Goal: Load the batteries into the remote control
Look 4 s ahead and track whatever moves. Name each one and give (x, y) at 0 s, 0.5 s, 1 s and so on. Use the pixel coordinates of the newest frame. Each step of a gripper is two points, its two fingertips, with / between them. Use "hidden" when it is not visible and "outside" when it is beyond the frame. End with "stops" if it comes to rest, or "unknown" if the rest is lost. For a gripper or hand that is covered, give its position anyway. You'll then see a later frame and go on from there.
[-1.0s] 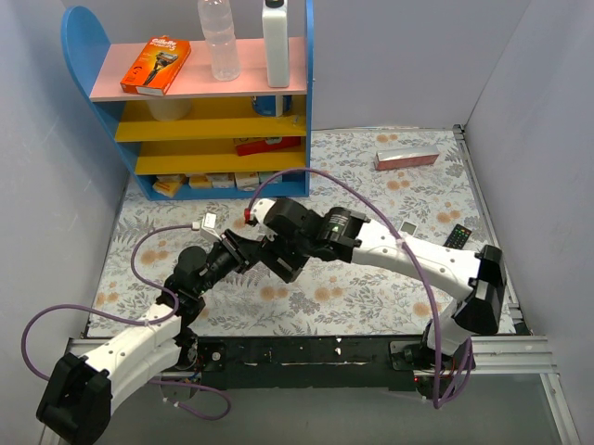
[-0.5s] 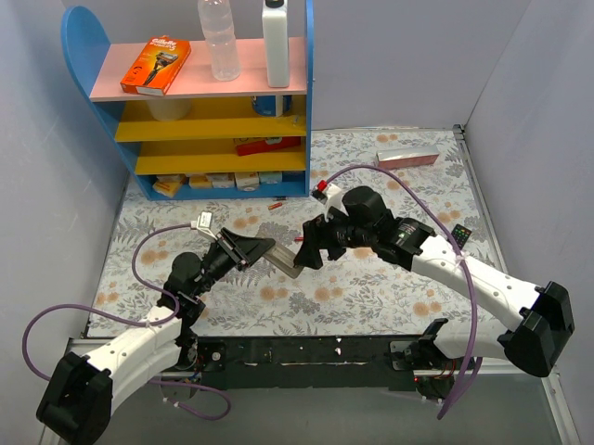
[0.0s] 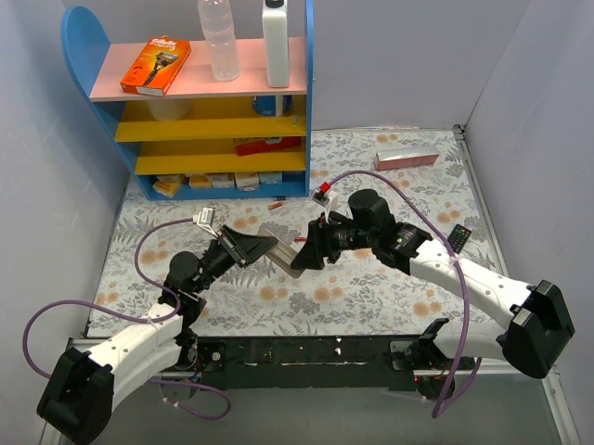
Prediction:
grey and white remote control: (283, 257) (286, 257) (289, 255) (298, 246) (364, 226) (373, 219) stops
robot's left gripper: (276, 238)/(276, 237) (277, 238)/(277, 237) (281, 235)/(281, 235) (261, 227)/(277, 224) (218, 236)/(243, 222) (207, 242)/(234, 227) (208, 240)/(235, 225) (193, 220)/(221, 203) (130, 187)/(163, 167)
robot's right gripper: (291, 263)/(299, 255) (292, 266)/(295, 261) (285, 259)/(287, 257) (299, 253)/(302, 250) (364, 228)/(370, 226) (380, 222)/(385, 220) (352, 229)/(374, 222) (394, 172)/(426, 176) (456, 164)/(498, 174)

